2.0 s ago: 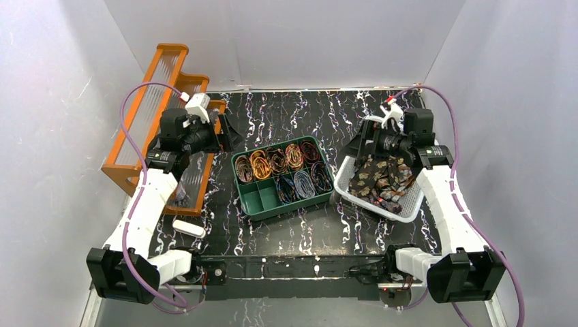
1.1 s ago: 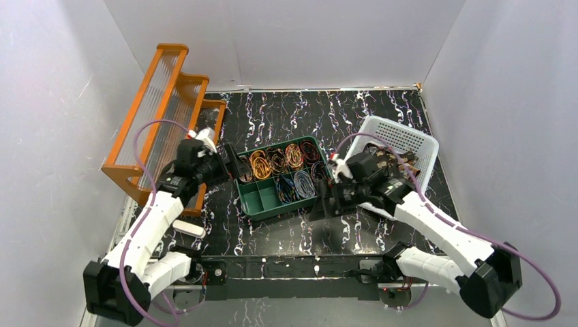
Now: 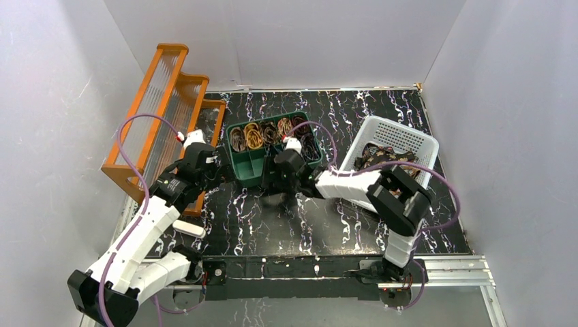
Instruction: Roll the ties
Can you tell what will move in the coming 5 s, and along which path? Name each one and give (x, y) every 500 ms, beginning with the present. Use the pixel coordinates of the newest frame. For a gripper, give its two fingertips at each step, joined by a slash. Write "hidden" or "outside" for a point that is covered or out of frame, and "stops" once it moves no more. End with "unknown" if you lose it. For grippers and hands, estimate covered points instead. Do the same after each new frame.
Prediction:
green compartment tray with rolled ties: (273, 149) (266, 127) stops
white plastic basket: (387, 168) (387, 168) (387, 168) (385, 165) (372, 142) (369, 139) (375, 128) (381, 114) (384, 110) stops
dark tie with gold floral pattern: (379, 172) (379, 172) (379, 172) (378, 169) (365, 144) (365, 142) (370, 132) (377, 121) (378, 116) stops
robot's left gripper: (208, 180)/(234, 171) (211, 180)/(236, 171) (227, 174)/(251, 168) (231, 174)/(254, 169) stops
robot's right gripper: (261, 179)/(283, 179) (254, 154)/(276, 154) (307, 170)/(332, 171) (349, 131)/(371, 140) (334, 101)/(354, 101) (328, 122)/(348, 124) (338, 173)/(360, 179) (379, 149)/(401, 162) (385, 119)/(403, 133) (381, 99)/(398, 108) (377, 102)/(393, 108)

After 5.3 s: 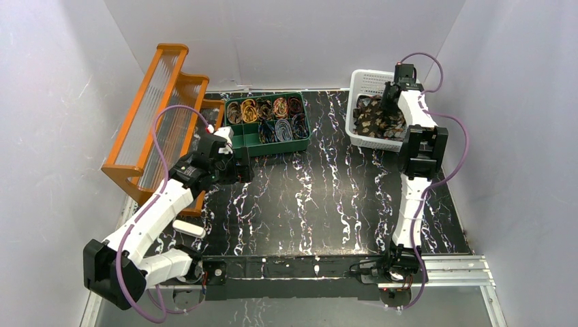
dark tie with gold floral pattern: (378, 116) (383, 96) (373, 80) (333, 147) (318, 210) (324, 212) (326, 201) (326, 195) (321, 209) (300, 223) (299, 225)
robot's left gripper: (232, 178)/(256, 174) (231, 178)/(255, 175) (231, 178)/(255, 174) (233, 176)/(257, 172) (236, 177)/(259, 173) (237, 179)/(260, 175) (237, 179)/(260, 175) (237, 179)/(260, 175) (231, 177)/(254, 171) (216, 182)/(239, 172) (233, 202)/(256, 197)
robot's right gripper: (380, 108)/(385, 110) (388, 88)/(388, 88) (392, 50)/(392, 50) (319, 120)/(319, 120) (309, 205)/(318, 205) (331, 153)/(352, 162) (331, 136)/(344, 144) (330, 131)/(330, 132) (294, 171)/(294, 171) (273, 217)/(281, 207) (300, 224)/(316, 223)

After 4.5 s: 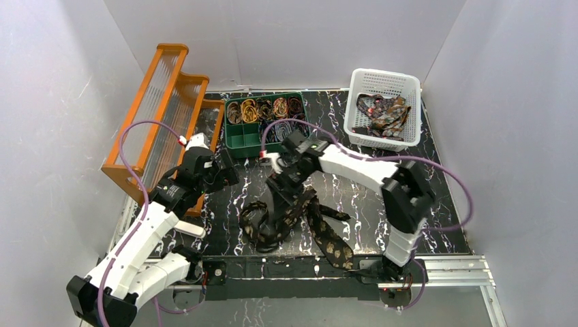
dark tie with gold floral pattern: (299, 224) (299, 225) (302, 224) (306, 220) (308, 218) (307, 218) (306, 219) (305, 220) (315, 187) (309, 186) (304, 190)
robot's left gripper: (216, 183)/(240, 173) (232, 203)/(255, 198) (211, 209)/(235, 201) (202, 204)/(225, 195) (219, 197)/(241, 189) (228, 216)/(249, 207) (229, 216)/(247, 207) (230, 230)/(245, 221) (243, 215)/(243, 215) (239, 197)/(239, 197) (225, 205)/(225, 205)
robot's right gripper: (275, 216)/(284, 206) (300, 225)/(317, 224) (319, 201)/(340, 208) (338, 186)/(359, 195) (339, 176)/(358, 183) (330, 206)/(342, 211) (332, 206)/(345, 211) (335, 208)/(340, 210) (354, 180)/(354, 180) (349, 169)/(349, 169) (355, 155)/(355, 155)

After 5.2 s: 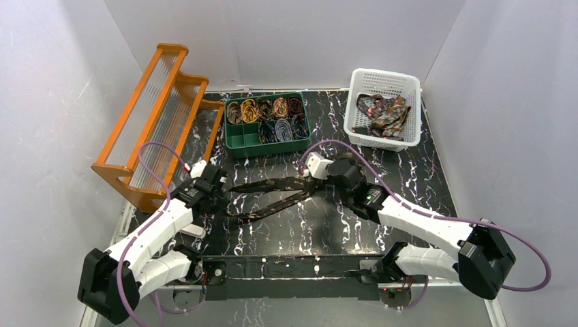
dark tie with gold floral pattern: (304, 190) (309, 188) (309, 188) (309, 188) (312, 187) (319, 187) stops
robot's left gripper: (225, 205)/(225, 205) (223, 206)/(223, 206) (220, 204)/(220, 204) (220, 205)/(220, 205) (222, 205)/(222, 205) (240, 203)/(240, 203) (238, 204)/(238, 204) (228, 207)/(234, 204) (221, 215)/(236, 205) (226, 226)/(237, 218) (234, 219)/(234, 219)
robot's right gripper: (343, 165)/(346, 160) (330, 182)/(355, 176) (353, 179)/(370, 196) (363, 172)/(374, 190) (367, 176)/(371, 182) (391, 157)/(391, 158) (380, 173)/(398, 189) (361, 172)/(374, 183) (368, 187)/(384, 200) (368, 195)/(379, 205) (377, 196)/(377, 196)

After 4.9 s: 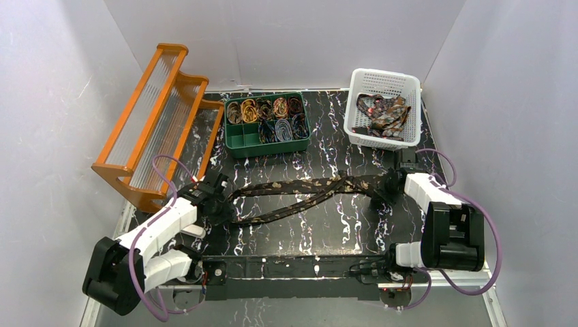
robot's left gripper: (234, 220)/(234, 220) (228, 205)/(228, 205) (223, 204)/(223, 204) (224, 202)/(224, 202) (218, 198)/(218, 198) (215, 196)/(215, 196) (216, 192)/(216, 192) (216, 196)/(216, 196) (214, 196)/(214, 196) (211, 195)/(211, 194) (210, 195)/(210, 195)
robot's right gripper: (374, 198)/(374, 198) (388, 182)/(389, 182) (367, 184)/(379, 191) (371, 188)/(388, 198) (386, 193)/(386, 193) (388, 171)/(391, 173) (316, 179)/(329, 172) (291, 205)/(290, 188) (288, 198)/(288, 198) (282, 189)/(282, 189) (286, 184)/(287, 182)

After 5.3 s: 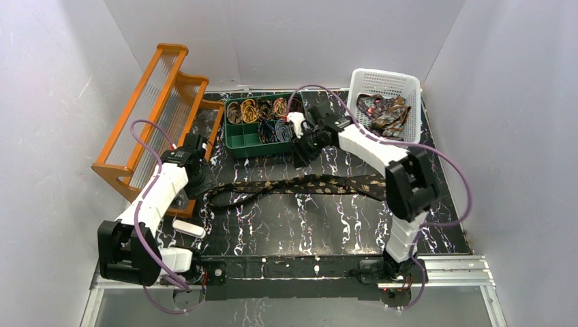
robot's left gripper: (204, 197)/(214, 192) (218, 199)/(233, 189) (221, 197)/(236, 188) (221, 198)/(236, 189) (220, 199)/(236, 190) (216, 201)/(234, 191) (211, 204)/(231, 193) (210, 208)/(228, 196) (208, 209)/(224, 196) (206, 209)/(223, 196) (205, 204)/(223, 190)
robot's right gripper: (294, 167)/(300, 159) (361, 170)/(381, 180) (374, 189)/(388, 202) (381, 194)/(385, 197) (389, 183)/(389, 183) (398, 183)/(398, 183) (385, 157)/(398, 164) (293, 189)/(301, 173) (250, 211)/(249, 190) (246, 211)/(246, 211) (238, 182)/(238, 182)

